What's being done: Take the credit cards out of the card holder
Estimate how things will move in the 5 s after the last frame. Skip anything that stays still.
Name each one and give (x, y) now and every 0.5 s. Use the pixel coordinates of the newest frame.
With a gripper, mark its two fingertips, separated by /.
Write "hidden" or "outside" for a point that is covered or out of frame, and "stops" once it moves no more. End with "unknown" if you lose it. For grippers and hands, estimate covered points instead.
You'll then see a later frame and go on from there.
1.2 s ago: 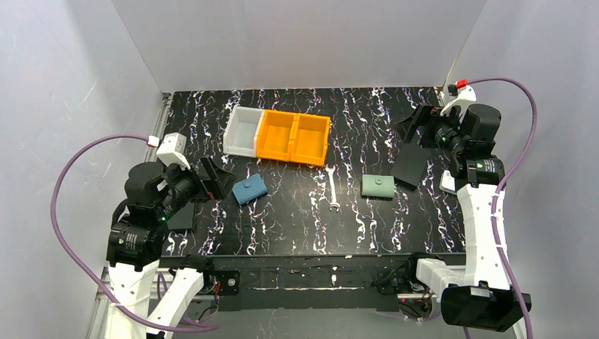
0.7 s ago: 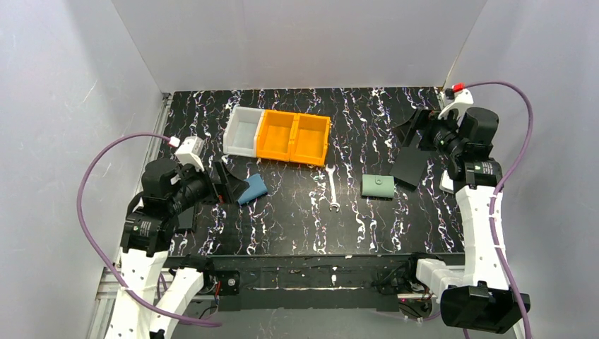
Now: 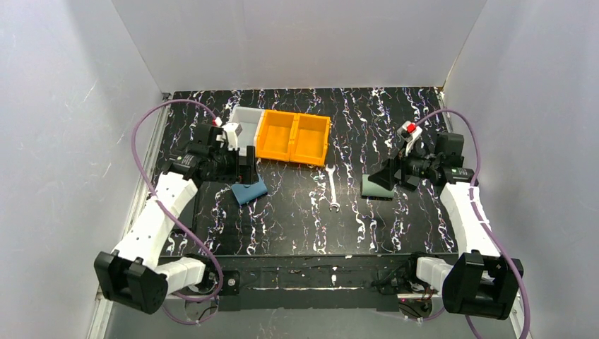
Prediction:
blue card holder: (250, 189) (250, 189) (250, 189) (250, 189) (250, 189) (248, 189) (266, 196) (287, 203) (309, 205) (319, 204) (318, 212)
left gripper: (256, 181)/(243, 184) (259, 180)/(247, 182) (259, 183)/(247, 184) (259, 183)/(249, 184) (258, 182)/(249, 183) (255, 180)/(249, 181) (268, 187)/(262, 187) (285, 195)/(278, 196) (306, 199)/(300, 200) (318, 199)/(312, 201) (322, 200)/(315, 202)
right gripper: (368, 178)/(388, 190) (366, 186)/(388, 198) (367, 188)/(388, 199) (367, 188)/(388, 199) (367, 188)/(388, 199) (367, 188)/(388, 199) (361, 187)/(372, 201) (355, 186)/(353, 204) (343, 191)/(337, 207) (336, 194)/(329, 209) (334, 200)/(329, 208)

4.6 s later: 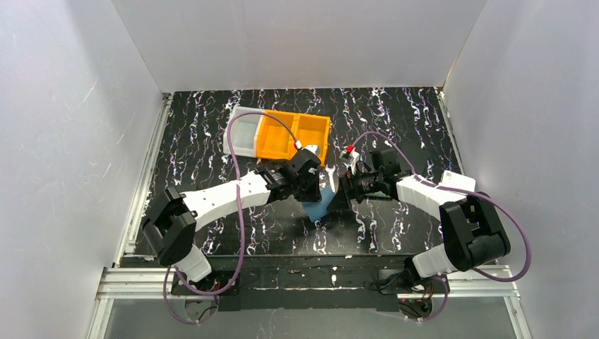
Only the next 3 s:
blue card holder: (319, 203) (318, 214) (319, 217) stops
left gripper: (319, 199)/(313, 201) (323, 200)/(315, 202) (325, 208)/(317, 211) (326, 216)/(319, 221) (327, 217)/(320, 223) stops

